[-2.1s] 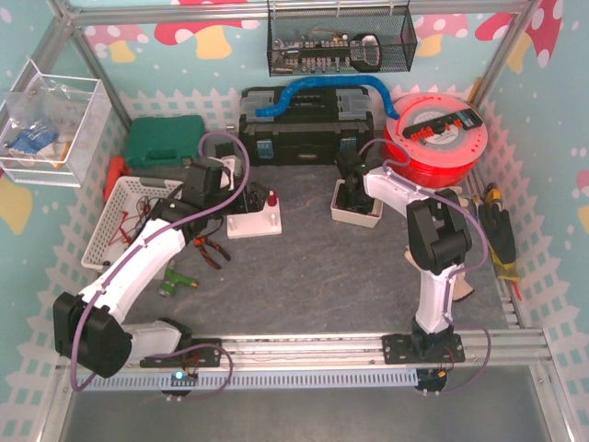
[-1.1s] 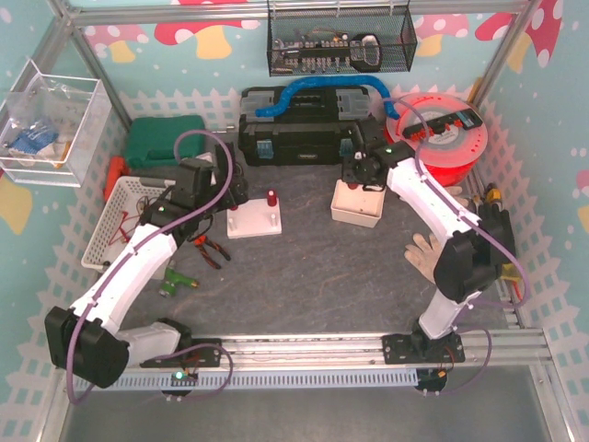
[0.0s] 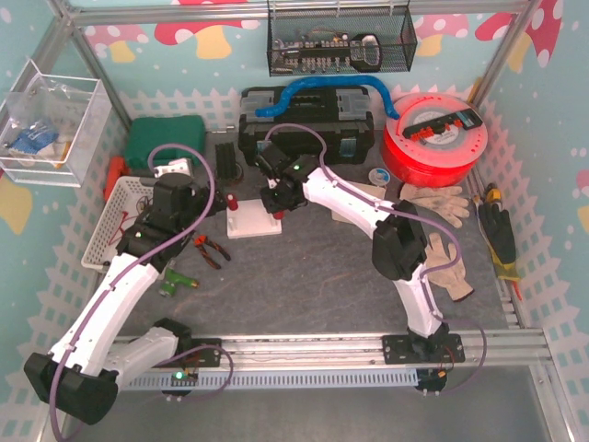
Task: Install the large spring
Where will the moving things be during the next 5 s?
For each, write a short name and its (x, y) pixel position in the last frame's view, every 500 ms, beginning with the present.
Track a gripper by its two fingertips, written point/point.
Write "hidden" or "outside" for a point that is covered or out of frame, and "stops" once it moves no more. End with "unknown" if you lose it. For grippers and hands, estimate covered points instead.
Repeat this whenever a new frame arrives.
small white plastic bin: (357, 203) (357, 203) (357, 203) (357, 203) (357, 203) (357, 203) (357, 203) (356, 203) (346, 202) (338, 200) (334, 199)
left gripper: (217, 192)/(225, 204) (214, 192)/(221, 204) (214, 192)/(221, 203) (214, 192)/(222, 203) (221, 192)/(229, 203) (236, 190)/(243, 202) (244, 189)/(251, 201) stops
right gripper: (272, 212)/(283, 209) (270, 210)/(280, 207) (269, 213)/(279, 211) (266, 214)/(281, 210) (285, 204)/(303, 202) (334, 197)/(353, 206) (356, 205)/(373, 227) (354, 208)/(367, 229) (351, 207)/(364, 227) (346, 201)/(359, 216) (342, 190)/(356, 200)

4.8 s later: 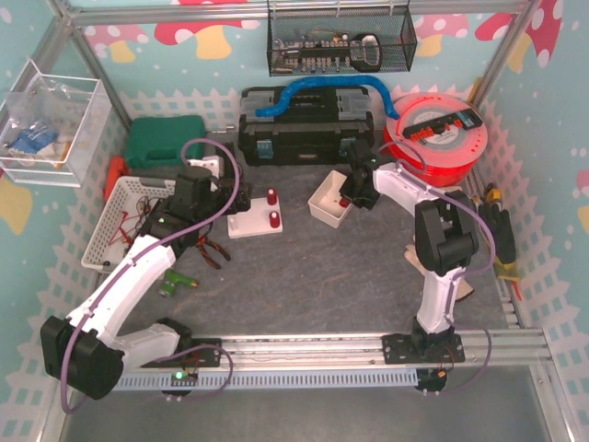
large red spring: (346, 200) (346, 197) (349, 198) (348, 199) (347, 198) (345, 197) (342, 197) (341, 198) (341, 199) hidden (303, 192)
left gripper: (244, 187)/(250, 199) (243, 187)/(249, 199) (244, 187)/(250, 199) (241, 188)/(248, 201) (240, 189)/(247, 201) (240, 189)/(247, 202) (239, 189)/(246, 202) (240, 189)/(247, 202) (244, 189)/(250, 201) (250, 185)/(256, 196) (261, 179)/(266, 192)
right gripper: (342, 194)/(355, 205) (342, 181)/(356, 191) (330, 179)/(351, 187) (331, 186)/(352, 195) (331, 186)/(351, 194) (331, 187)/(350, 195) (333, 191)/(348, 197) (336, 195)/(347, 200) (337, 195)/(346, 200) (332, 188)/(339, 190) (302, 197)/(308, 191)

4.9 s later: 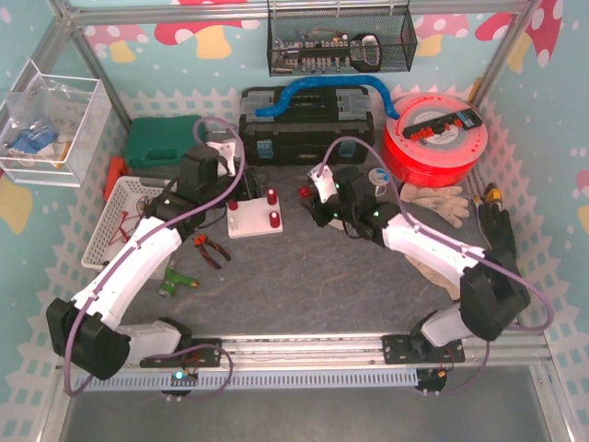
large red spring: (306, 192) (289, 197) (281, 198) (257, 189) hidden hidden (234, 220) stops
left gripper: (258, 178)/(264, 191) (279, 186)/(280, 199) (278, 193)/(277, 200) (256, 184)/(253, 191) (229, 210)/(224, 215) (236, 215)/(229, 220) (239, 218)/(230, 222) (242, 220)/(230, 224) (237, 184)/(239, 195) (220, 186)/(232, 197) (199, 195)/(213, 202)
right gripper: (305, 196)/(310, 190) (289, 202)/(294, 195) (284, 203)/(288, 197) (293, 230)/(306, 247) (305, 225)/(314, 245) (309, 224)/(316, 244) (310, 224)/(316, 245) (311, 220)/(317, 241) (338, 202)/(341, 193) (375, 187)/(380, 171) (398, 208)/(404, 192)

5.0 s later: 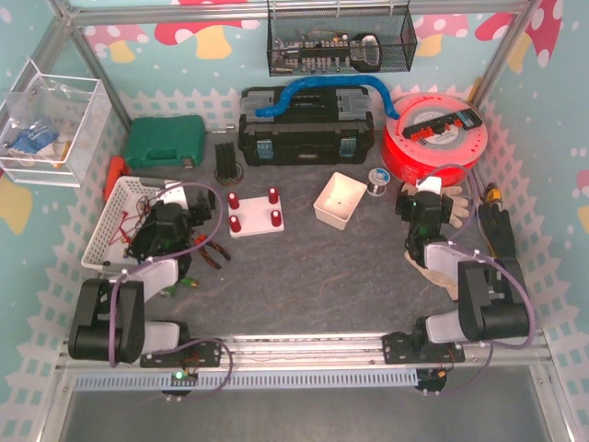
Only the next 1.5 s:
right gripper: (398, 208)/(404, 192) (398, 217)/(404, 200) stops

